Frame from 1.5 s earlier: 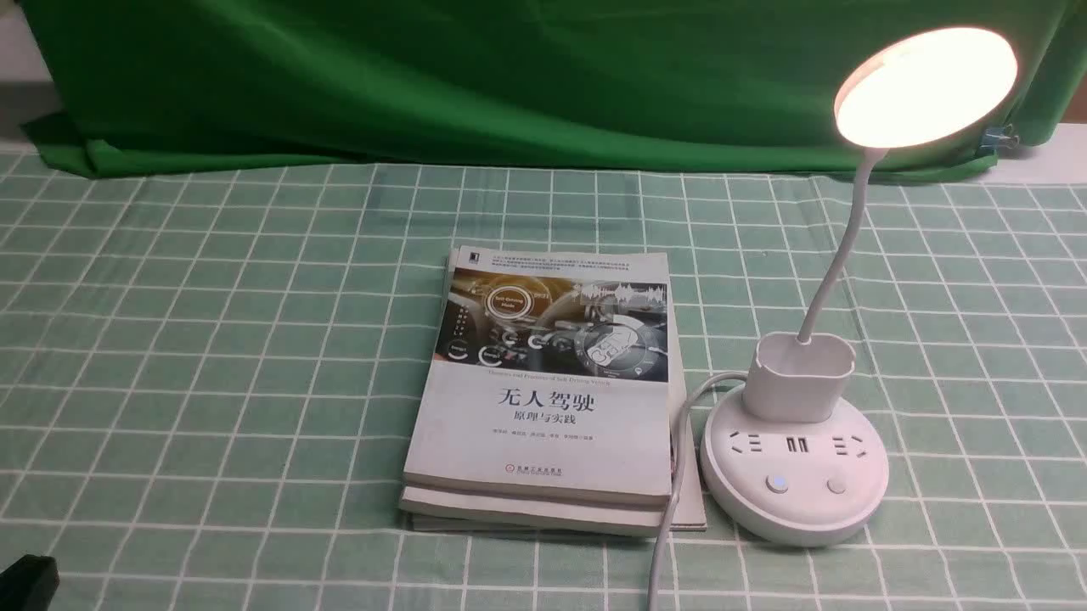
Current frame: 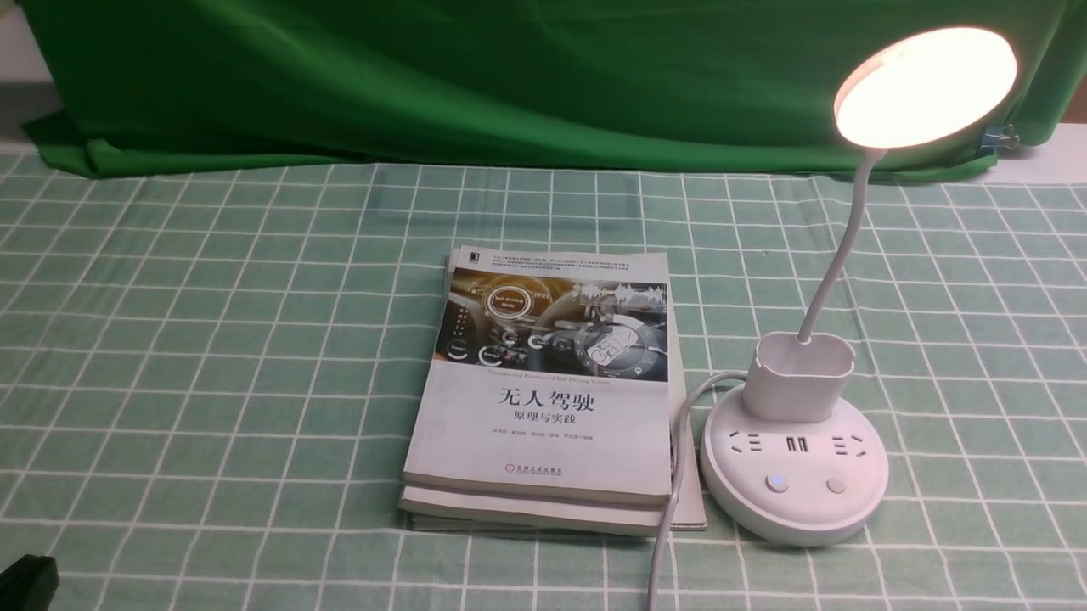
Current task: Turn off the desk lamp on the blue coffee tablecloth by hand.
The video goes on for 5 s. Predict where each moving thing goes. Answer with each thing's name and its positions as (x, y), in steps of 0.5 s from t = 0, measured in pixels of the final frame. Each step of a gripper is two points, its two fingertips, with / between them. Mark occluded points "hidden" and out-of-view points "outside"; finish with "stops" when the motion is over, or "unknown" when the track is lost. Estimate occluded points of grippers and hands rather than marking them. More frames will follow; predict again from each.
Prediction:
robot's right gripper: outside (938, 485)/(943, 484) (852, 472)/(856, 471) (838, 475)/(842, 475) (844, 449)/(849, 449) (838, 462)/(842, 461) (832, 472)/(837, 471) (904, 444)/(909, 444) (937, 456)/(947, 455) outside outside

